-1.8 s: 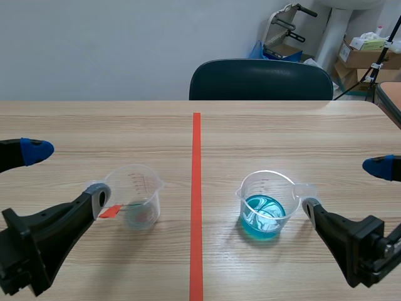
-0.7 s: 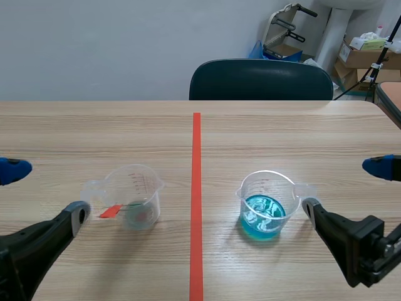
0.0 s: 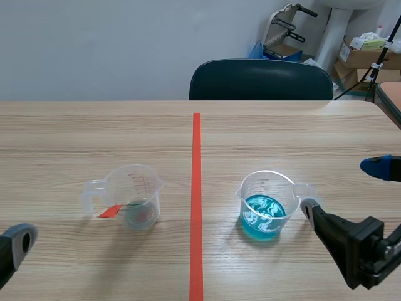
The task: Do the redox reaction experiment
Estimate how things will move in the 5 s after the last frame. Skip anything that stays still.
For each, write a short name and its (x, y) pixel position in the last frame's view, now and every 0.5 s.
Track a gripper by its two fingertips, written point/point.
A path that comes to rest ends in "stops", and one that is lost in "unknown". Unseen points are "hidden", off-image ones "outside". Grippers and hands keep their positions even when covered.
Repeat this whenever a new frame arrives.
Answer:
metal strip with red tab: (123, 208) (123, 208) (123, 208) (123, 208) (123, 202) (124, 191) (118, 174) (109, 141) (108, 124) stops
robot's left gripper: outside/(24, 228) outside/(8, 222) outside/(8, 222) outside/(9, 217) stops
robot's right gripper: (315, 202)/(371, 168) (281, 190)/(328, 140) (187, 220)/(216, 150) (121, 224)/(144, 149) (118, 202)/(129, 163) (121, 182)/(121, 180) (116, 148)/(116, 147) (96, 75)/(97, 74) (97, 61)/(98, 59) stops

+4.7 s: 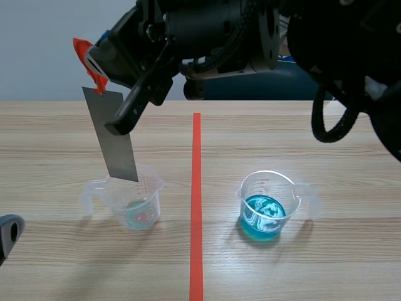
metal strip with red tab: (110, 123) (109, 123) (108, 123) (108, 122) (108, 122) (108, 122) (107, 122) (107, 121) (121, 122) (189, 130) (256, 137)
robot's right gripper: (99, 58)/(100, 57) (99, 58)/(100, 57) (98, 57)/(99, 55) (98, 57)/(99, 55) (98, 57)/(99, 55) (97, 56)/(98, 55) (97, 55)/(98, 54) (97, 55)/(98, 54) (108, 49)/(109, 48) (210, 48)/(211, 47) (275, 72)/(275, 70)

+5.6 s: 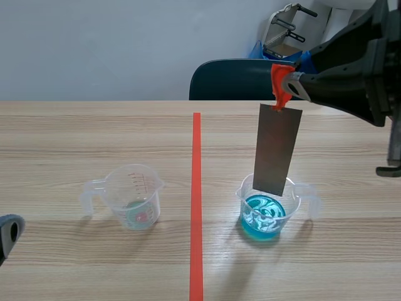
robot's left gripper: outside/(9, 218) outside/(9, 218) outside/(9, 218) outside/(9, 218) outside/(9, 218) outside/(9, 218) outside/(9, 218) outside/(9, 218) outside/(9, 218) outside/(9, 218) outside/(25, 209)

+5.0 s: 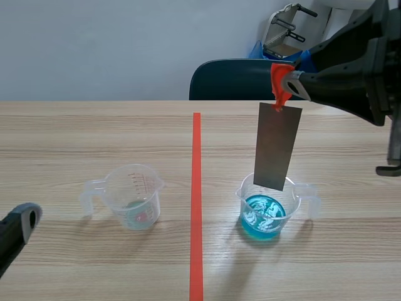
robot's left gripper: outside/(25, 209) (39, 183)/(91, 196) (155, 163)/(155, 163) (217, 169)/(217, 169) (233, 176)/(233, 176) (234, 175)/(234, 175) (191, 178)/(191, 178) (168, 213)/(191, 241) (151, 206)/(197, 256) stops

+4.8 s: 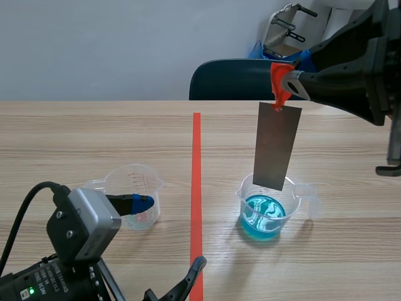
metal strip with red tab: (276, 136) (276, 136) (276, 136) (276, 136) (276, 136) (276, 136) (273, 133) (273, 134) (285, 147) (288, 161) (283, 182)
robot's right gripper: (292, 78)/(292, 76) (292, 78)/(292, 76) (292, 78)/(292, 76) (292, 78)/(292, 76) (292, 78)/(292, 76) (292, 78)/(292, 76) (290, 74)/(291, 73) (290, 78)/(290, 76) (302, 97)/(302, 95) (309, 121)/(310, 119) (306, 146)/(307, 145)

